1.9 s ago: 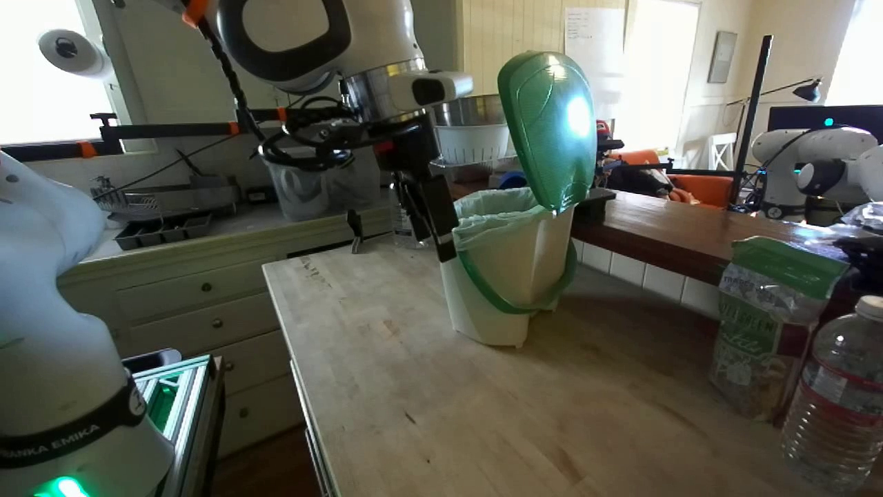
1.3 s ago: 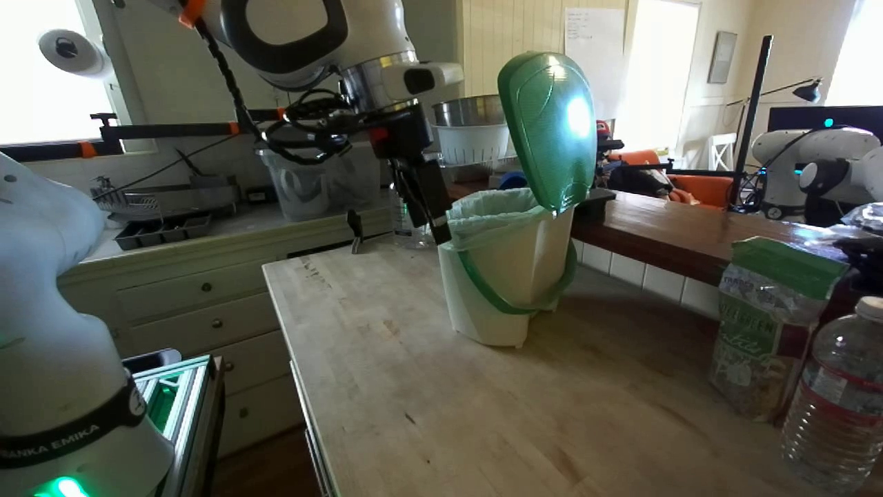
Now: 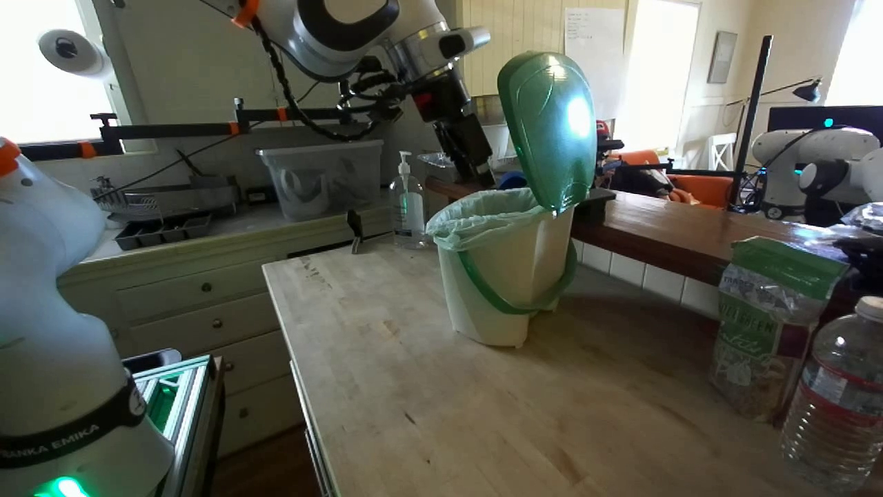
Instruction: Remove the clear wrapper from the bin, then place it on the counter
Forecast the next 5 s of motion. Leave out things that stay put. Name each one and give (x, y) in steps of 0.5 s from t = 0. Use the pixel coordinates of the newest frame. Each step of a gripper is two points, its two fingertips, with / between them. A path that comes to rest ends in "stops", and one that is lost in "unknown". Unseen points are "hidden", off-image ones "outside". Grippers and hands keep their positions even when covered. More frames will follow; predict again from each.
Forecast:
gripper: (489, 186)/(469, 180) (505, 212)/(484, 203) (505, 229)/(484, 218) (506, 240)/(486, 228) (509, 249)/(489, 236) (509, 253)/(489, 239) (516, 254)/(495, 239) (518, 264)/(497, 248) (521, 270)/(500, 254) (517, 276)/(504, 265) (511, 271)/(510, 270)

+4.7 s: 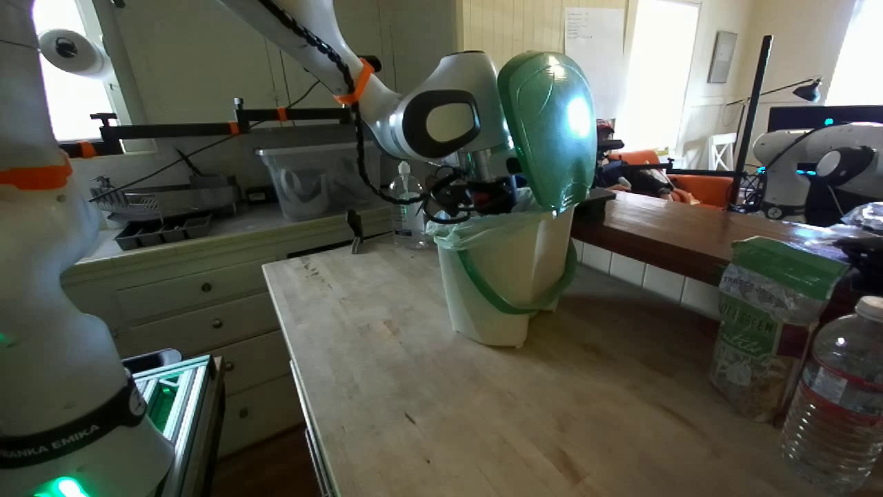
clear crinkled wrapper: hidden hidden hidden hidden (499, 218) (485, 189) (458, 176) (421, 189) (391, 207) (378, 207) (373, 207)
gripper: (515, 275)/(506, 268) (511, 269)/(510, 269) (513, 253)/(513, 253) (510, 227)/(510, 227) (497, 204)/(497, 204) (484, 176)/(484, 176) (464, 158)/(464, 158) (418, 179)/(418, 179) (397, 198)/(388, 197) (406, 201)/(375, 200) (411, 203)/(372, 199)

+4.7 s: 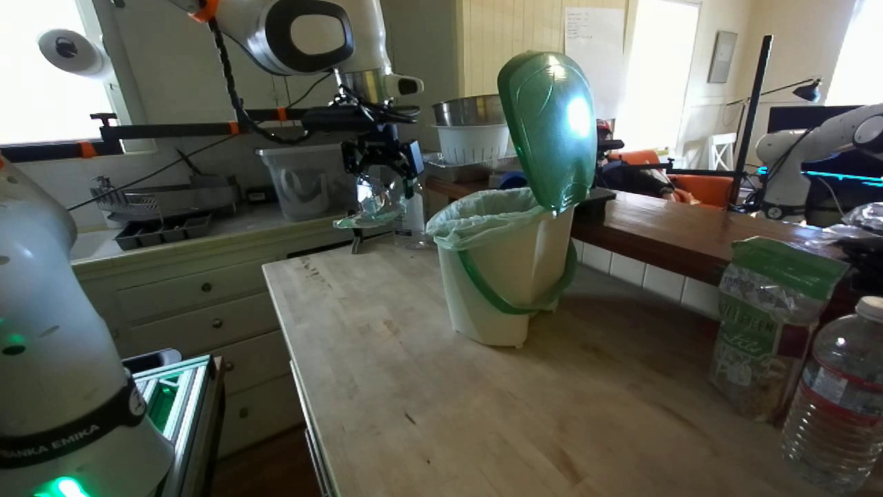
clear crinkled wrapper: (374, 202) (373, 212) (382, 214) (384, 217) (378, 214) (389, 220) (387, 223) (355, 222) (354, 214) (357, 223) (375, 289)
gripper: (409, 197)/(370, 194) (412, 209)/(374, 204) (420, 211)/(385, 205) (421, 214)/(387, 207) (415, 213)/(380, 205) (425, 217)/(388, 211) (419, 223)/(382, 216) (387, 229)/(350, 211) (381, 227)/(349, 202) (383, 226)/(353, 200) (395, 221)/(380, 210)

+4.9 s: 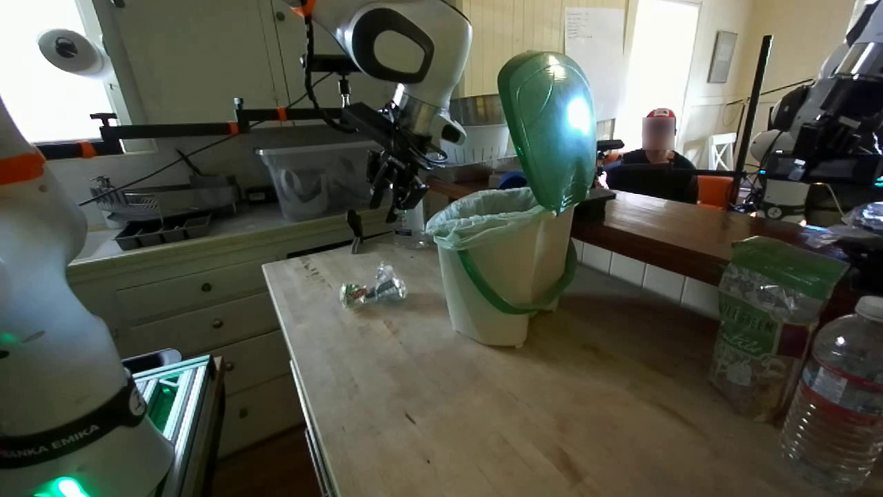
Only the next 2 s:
gripper: (391, 222)/(374, 209) (419, 221)/(400, 211) (425, 215)/(395, 201) (417, 196)/(390, 184) (413, 181)/(386, 173)

